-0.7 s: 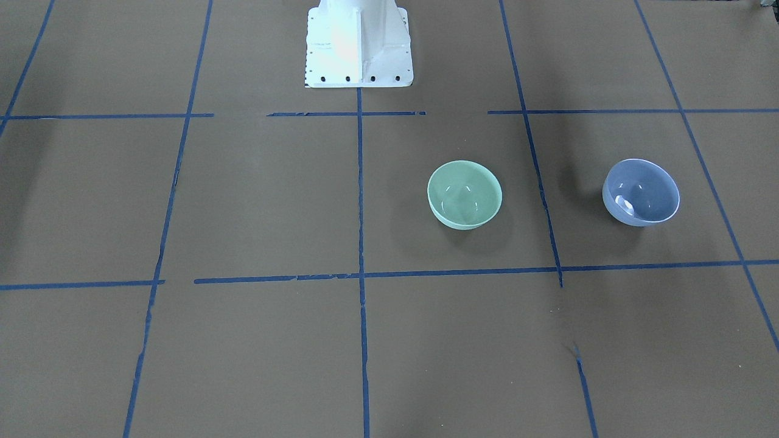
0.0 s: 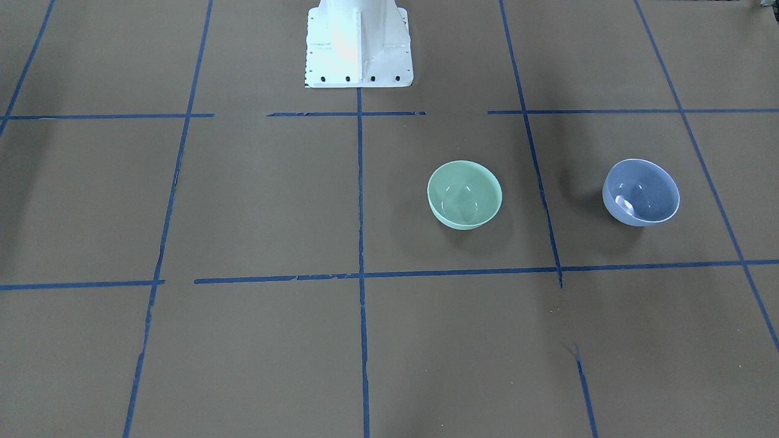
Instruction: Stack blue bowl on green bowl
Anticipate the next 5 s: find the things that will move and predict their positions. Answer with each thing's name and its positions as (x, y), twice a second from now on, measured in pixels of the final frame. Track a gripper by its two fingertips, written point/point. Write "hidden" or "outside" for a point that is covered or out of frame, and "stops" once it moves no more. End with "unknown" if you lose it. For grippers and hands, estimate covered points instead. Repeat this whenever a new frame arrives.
blue bowl: (640, 192) (640, 192) (640, 192) (640, 192) (640, 192) (640, 192) (639, 188) (637, 181) (635, 173) (678, 160) (645, 158)
robot's left gripper: outside outside (763, 171)/(723, 174) (717, 177)/(679, 180) (696, 184)/(658, 186) (690, 186)/(653, 187) (688, 189)/(653, 189) (671, 191)/(660, 191) (664, 176)/(662, 176) (720, 159)/(718, 159) (718, 132)/(715, 132)

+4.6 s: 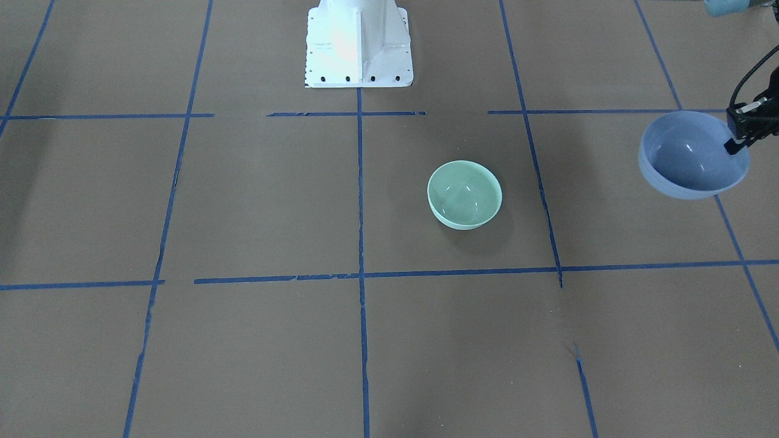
blue bowl: (693, 156) (627, 158) (561, 161) (506, 166) (482, 176) (467, 185) stops
robot's left gripper: (732, 150)/(730, 150) (691, 132)/(689, 132) (590, 144)/(588, 144) (528, 163)/(527, 163) (505, 171)/(503, 171) (500, 174)/(488, 176) (518, 166)/(480, 168) (603, 175)/(555, 168) (753, 181)/(691, 169) outside outside

